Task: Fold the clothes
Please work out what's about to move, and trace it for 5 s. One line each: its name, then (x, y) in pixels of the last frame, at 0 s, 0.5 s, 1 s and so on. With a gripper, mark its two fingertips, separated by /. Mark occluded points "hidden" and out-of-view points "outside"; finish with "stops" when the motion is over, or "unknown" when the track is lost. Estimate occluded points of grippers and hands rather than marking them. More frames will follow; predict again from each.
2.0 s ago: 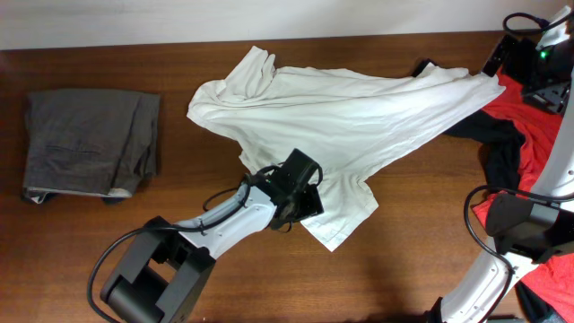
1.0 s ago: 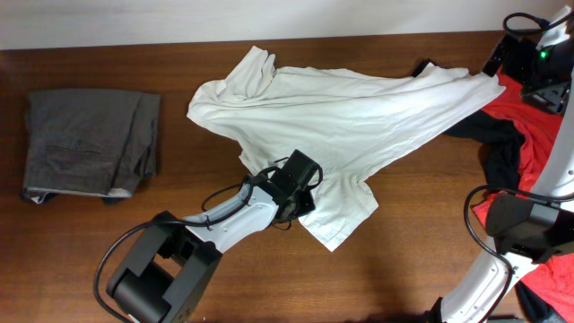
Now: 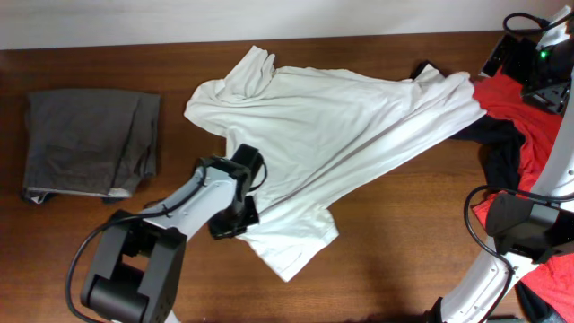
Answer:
white t-shirt: (310, 143) (298, 146) (294, 146) (294, 146) (294, 146) (294, 146) (294, 146) (288, 149) (284, 151) stops
robot's left gripper: (234, 233)/(234, 233) (211, 240)/(211, 239) (194, 242)/(195, 242) (190, 237)/(215, 229) (244, 243)/(244, 243) (251, 244)/(251, 244) (249, 252)/(249, 252) (228, 256)/(228, 256) (211, 258)/(211, 258) (211, 196)/(211, 196) (209, 180)/(230, 171)

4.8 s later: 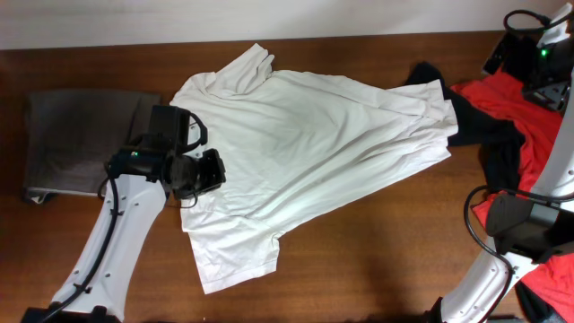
black garment: (495, 144) (495, 144) (495, 144) (495, 143) (496, 141) (496, 140) (504, 134) (517, 127) stops
red garment: (538, 184) (538, 184) (538, 184) (538, 184) (539, 185) (540, 186) (542, 191) (545, 197) stops
robot's left gripper: (219, 177)/(222, 176) (200, 183)/(239, 168) stops
robot's right gripper: (481, 69)/(523, 95) (499, 92)/(499, 92) (468, 124)/(468, 124) (467, 130)/(468, 130) (458, 140)/(458, 140) (459, 122)/(459, 122) (479, 97)/(479, 97) (532, 112)/(534, 113) (520, 68)/(520, 68) (470, 88)/(470, 88) (496, 97)/(501, 99)

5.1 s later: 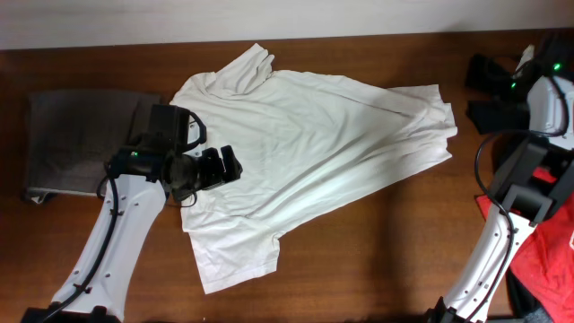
robot's right gripper: (497, 89)/(506, 92) (484, 67)/(504, 76) (459, 80)/(474, 86) (431, 101)/(446, 110) (427, 105)/(430, 107) (438, 75)/(440, 76) (428, 74)/(443, 83) (504, 101)/(512, 109) (516, 152)/(533, 164) (463, 169)/(479, 182) (424, 155)/(433, 160)

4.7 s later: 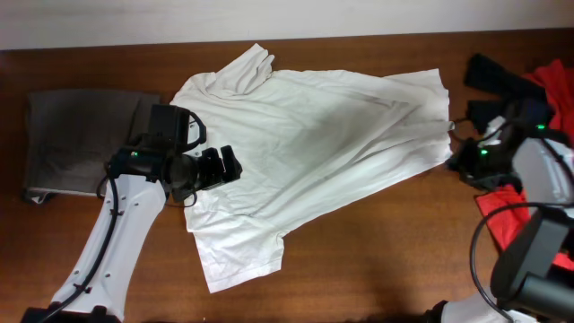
white t-shirt: (292, 149) (292, 149) (292, 149) (296, 150) (304, 154) (312, 158) stops
robot's left gripper: (200, 183)/(239, 167) (200, 183)/(239, 167) (200, 183)/(239, 167) (200, 183)/(239, 167) (200, 183)/(239, 167) (200, 183)/(239, 167) (200, 183)/(239, 167) (200, 176)/(239, 161) (217, 232)/(217, 232) (221, 259)/(221, 259) (218, 261)/(218, 261)
robot's right gripper: (442, 164)/(455, 174) (429, 149)/(430, 150) (441, 150)/(442, 150) (440, 153)/(440, 153) (462, 214)/(463, 215) (471, 244)/(471, 244) (482, 187)/(502, 203) (474, 175)/(515, 206) stops

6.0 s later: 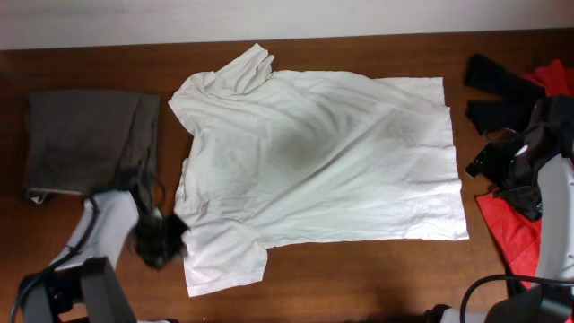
robot's left gripper: (187, 255)/(187, 255) (201, 142)/(201, 142) (216, 107)/(216, 107) (215, 121)/(215, 121) (185, 122)/(222, 113) (181, 126)/(225, 116) stops
robot's right gripper: (474, 175)/(515, 206) (474, 175)/(514, 206) (474, 175)/(514, 206) (481, 154)/(520, 186) (462, 141)/(493, 163) (464, 81)/(464, 81) (430, 90)/(430, 90) (424, 95)/(424, 95) (424, 84)/(424, 84) (422, 65)/(426, 65) (423, 37)/(460, 46)

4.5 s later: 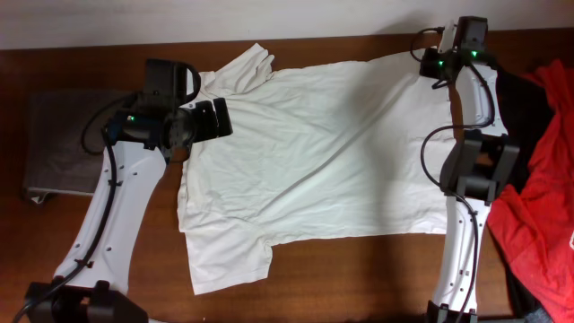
robot's left gripper: (181, 127)/(225, 116) (181, 127)/(225, 116) (181, 127)/(225, 116) (181, 127)/(225, 116) (182, 113)/(226, 102) (224, 100)/(224, 100) (232, 66)/(232, 66) (241, 74)/(241, 74) (233, 64)/(233, 64) (237, 80)/(237, 80) (239, 68)/(239, 68)
robot's right gripper: (420, 64)/(426, 65) (427, 37)/(464, 46) (486, 34)/(534, 49) (522, 65)/outside (478, 139)/(531, 160) (468, 137)/(518, 157) (464, 137)/(512, 157) stops

